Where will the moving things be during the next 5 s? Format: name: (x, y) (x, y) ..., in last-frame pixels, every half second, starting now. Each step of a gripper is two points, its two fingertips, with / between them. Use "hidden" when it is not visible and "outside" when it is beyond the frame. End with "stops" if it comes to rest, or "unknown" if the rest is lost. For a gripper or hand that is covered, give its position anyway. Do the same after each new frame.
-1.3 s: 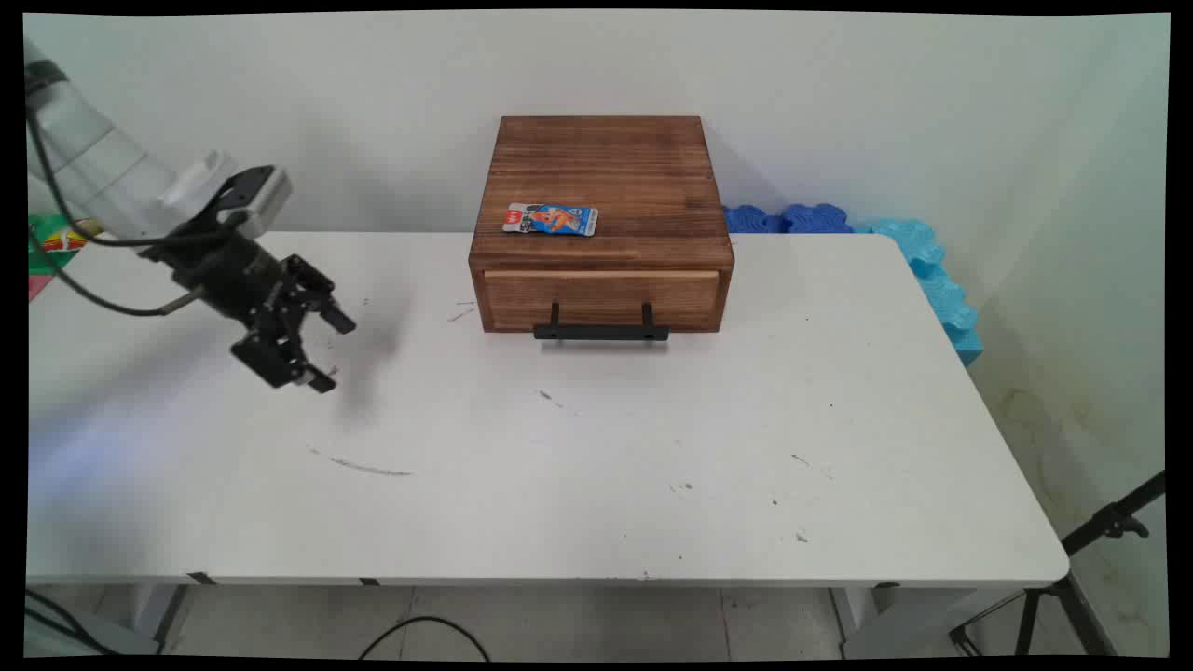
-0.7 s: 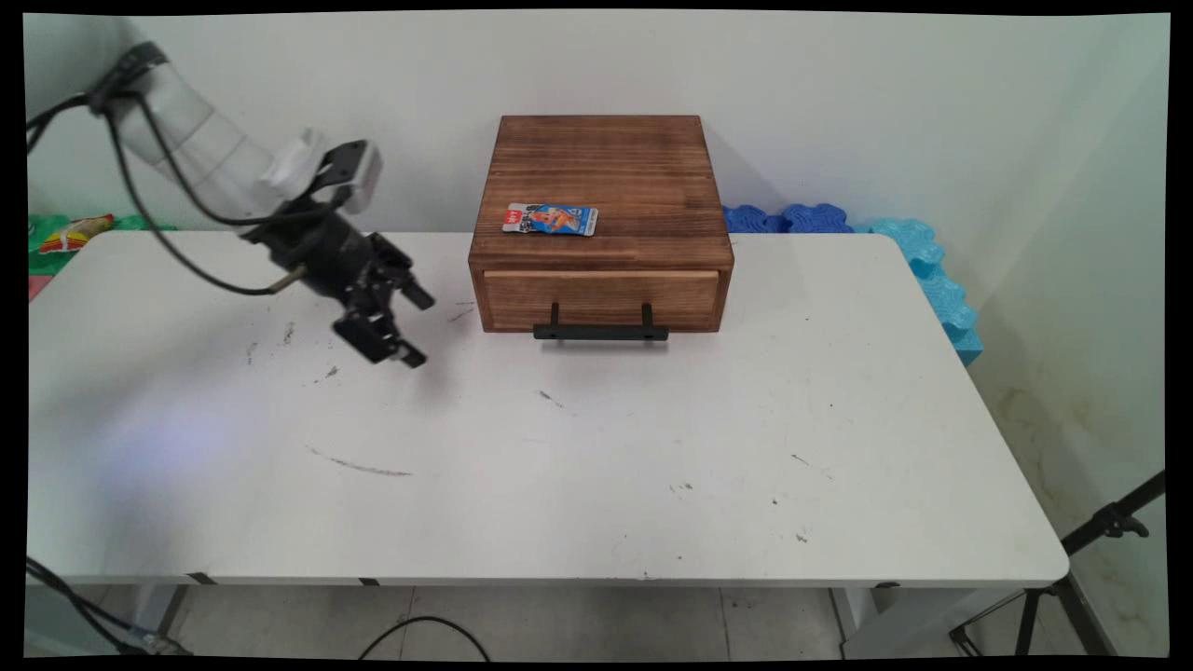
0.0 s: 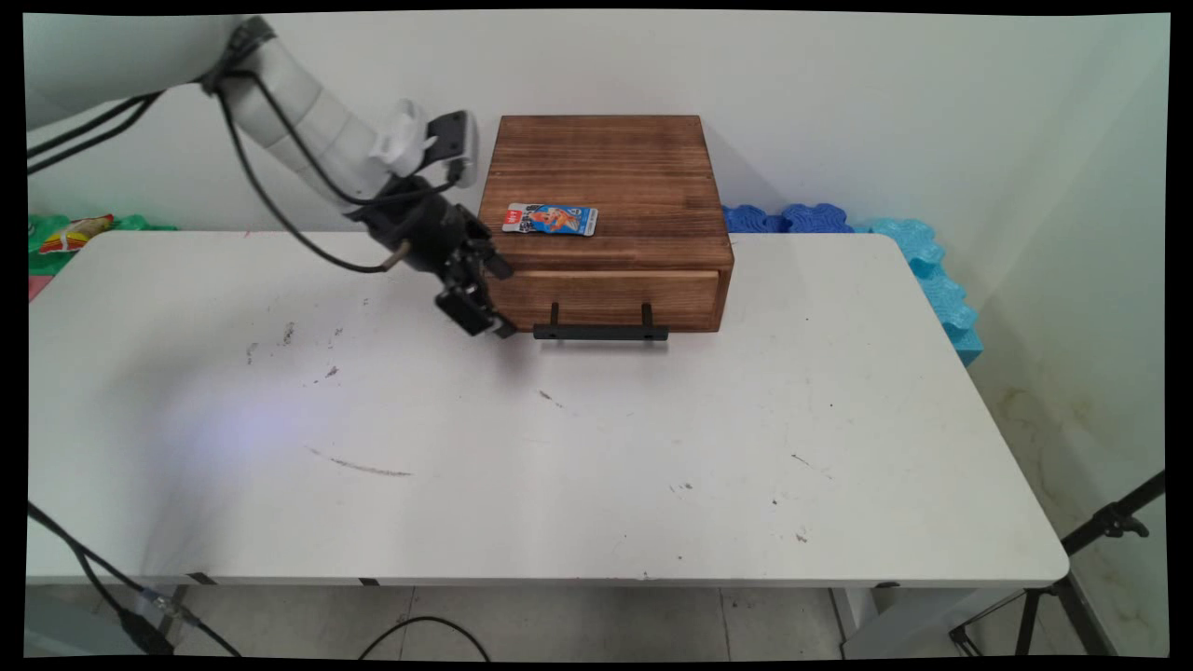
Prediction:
wooden drawer with black handle: (602, 239) (602, 239) (602, 239) (602, 239) (602, 239) (602, 239) (602, 244) (602, 255) (603, 268) (604, 282) (604, 301)
black robot gripper: (509, 272)/(511, 332) (552, 274)/(550, 332) (577, 285)/(581, 346) (587, 300)/(593, 361) (594, 314)/(599, 373) (596, 324)/(601, 382) (596, 335)/(602, 394) (596, 352)/(603, 413) (595, 370)/(601, 435) (591, 388)/(597, 457) (585, 413)/(591, 485)

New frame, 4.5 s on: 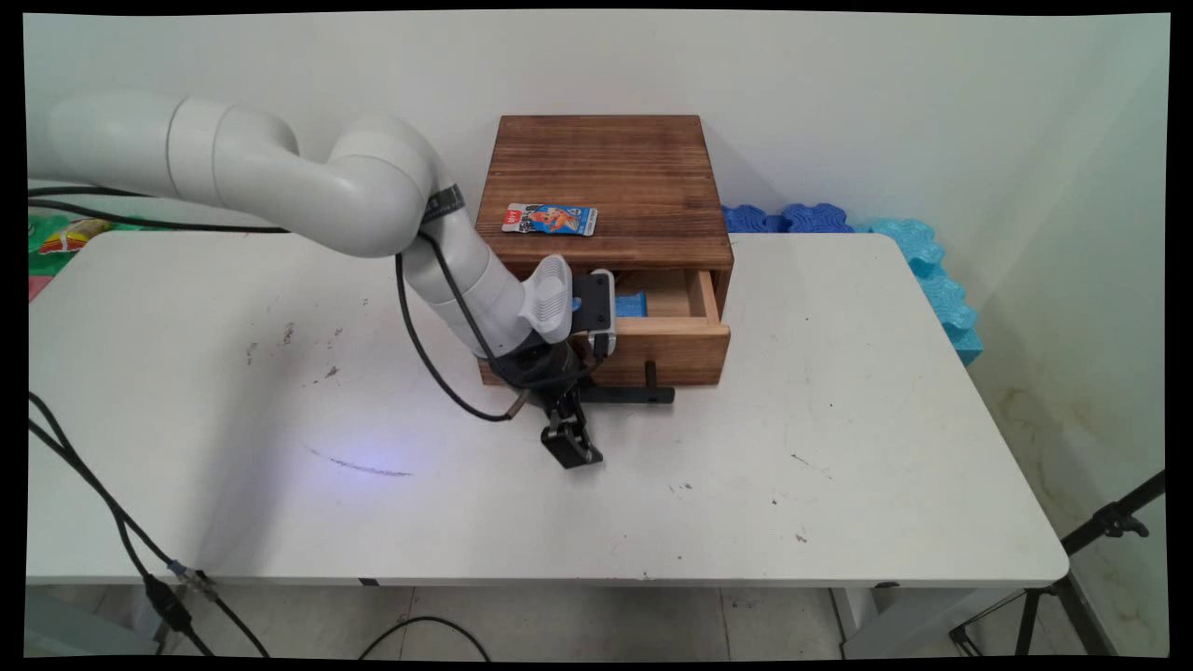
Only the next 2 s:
wooden drawer with black handle: (604, 283) (604, 302) (605, 322) (606, 343) (608, 364)
black robot gripper: (591, 390)/(596, 458) (585, 414)/(590, 486) (582, 442)/(585, 520) (581, 471)/(580, 555) (580, 499)/(575, 590)

